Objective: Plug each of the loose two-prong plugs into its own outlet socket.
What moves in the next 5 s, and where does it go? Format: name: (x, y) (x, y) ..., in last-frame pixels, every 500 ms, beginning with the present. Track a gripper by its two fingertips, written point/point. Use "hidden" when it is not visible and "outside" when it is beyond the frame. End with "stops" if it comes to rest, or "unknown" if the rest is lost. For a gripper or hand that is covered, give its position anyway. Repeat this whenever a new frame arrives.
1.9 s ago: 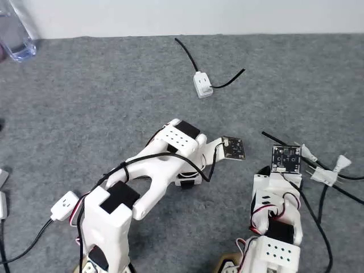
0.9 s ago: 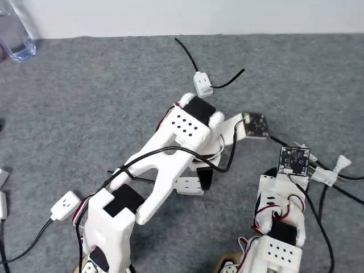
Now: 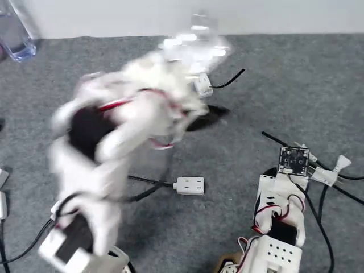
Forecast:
left gripper: (229, 111)/(179, 77) (103, 103)/(24, 81) (92, 163)/(20, 160) (94, 158)/(38, 162) (97, 156)/(54, 165) (103, 165)/(64, 172) (106, 170)/(69, 176) stops
right gripper: (295, 168)/(275, 168) (294, 168)/(274, 167) (294, 168)/(274, 167) (294, 168)/(274, 167) (300, 166)/(278, 166) (329, 160)/(300, 163) (344, 157)/(313, 163) (341, 161)/(314, 170) (337, 164)/(314, 176) (331, 166)/(315, 178) (327, 171)/(318, 178)

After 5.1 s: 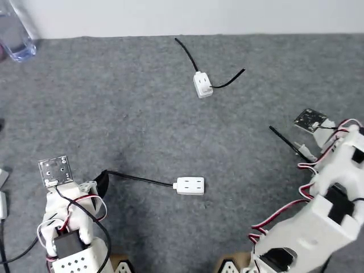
white two-prong plug with black cord: (326, 178) (322, 175) (290, 172) (263, 179) (249, 182) (242, 187) (241, 190) stops
right gripper: (326, 172)/(318, 177) (322, 168)/(315, 173) (293, 164)/(284, 165) (274, 173)/(264, 167) (261, 180)/(251, 171) (256, 183)/(241, 176) (262, 177)/(238, 171) (272, 173)/(246, 167) (279, 163)/(257, 173) (262, 165)/(260, 204) (243, 144)/(262, 205)

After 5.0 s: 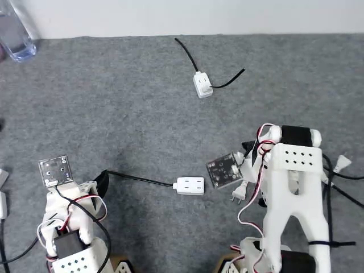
white two-prong plug with black cord: (241, 191) (241, 191) (241, 191) (241, 191) (241, 191) hidden (241, 184) (238, 175) (231, 167) (229, 165) (228, 163)
right gripper: (243, 144)/(262, 205) (234, 154)/(258, 210) (225, 164)/(254, 215) (237, 173)/(254, 214) (238, 173)/(253, 210) (238, 171)/(251, 207) (237, 167)/(247, 205) (235, 157)/(240, 188) (230, 149)/(227, 175) (229, 149)/(223, 175) (229, 149)/(224, 175)

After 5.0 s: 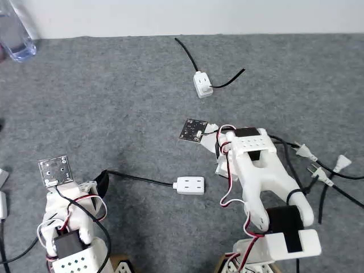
white two-prong plug with black cord: (228, 163) (228, 163) (228, 163) (228, 163) (228, 163) (228, 163) (228, 163) (228, 163) (228, 163) (227, 161) (223, 158)
right gripper: (229, 149)/(224, 175) (232, 143)/(234, 174) (231, 143)/(236, 172) (231, 148)/(239, 173) (229, 155)/(237, 175) (228, 156)/(234, 173) (227, 157)/(231, 172) (227, 157)/(230, 172) (226, 157)/(229, 171) (226, 156)/(228, 170) (222, 154)/(223, 167)

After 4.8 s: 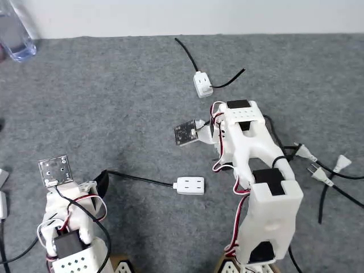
white two-prong plug with black cord: (227, 160) (218, 156) hidden hidden hidden hidden hidden hidden hidden hidden hidden
left gripper: (106, 170)/(69, 176) (113, 168)/(76, 174) (148, 161)/(108, 163) (185, 163)/(136, 157) (180, 158)/(130, 148) (180, 157)/(129, 148) (179, 156)/(127, 147) (178, 155)/(126, 147) stops
right gripper: (225, 155)/(226, 169) (218, 153)/(217, 167) (212, 158)/(209, 170) (208, 159)/(204, 171) (198, 164)/(193, 177) (199, 165)/(195, 177) (200, 165)/(196, 178) stops

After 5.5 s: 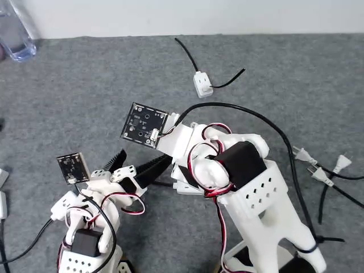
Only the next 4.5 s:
white two-prong plug with black cord: hidden hidden (209, 167) (205, 166) (200, 167) (200, 171) (200, 176) (200, 177) (197, 180) (196, 180)
left gripper: (174, 154)/(123, 150) (149, 144)/(100, 151) (129, 140)/(81, 159) (133, 150)/(83, 169) (140, 158)/(89, 173) stops
right gripper: (198, 166)/(194, 180) (205, 164)/(201, 178) (208, 162)/(206, 176) (203, 161)/(203, 175) (199, 163)/(200, 176) (199, 167)/(200, 180) (200, 171)/(200, 184) (200, 172)/(200, 186) (196, 175)/(197, 188) (196, 175)/(197, 189)

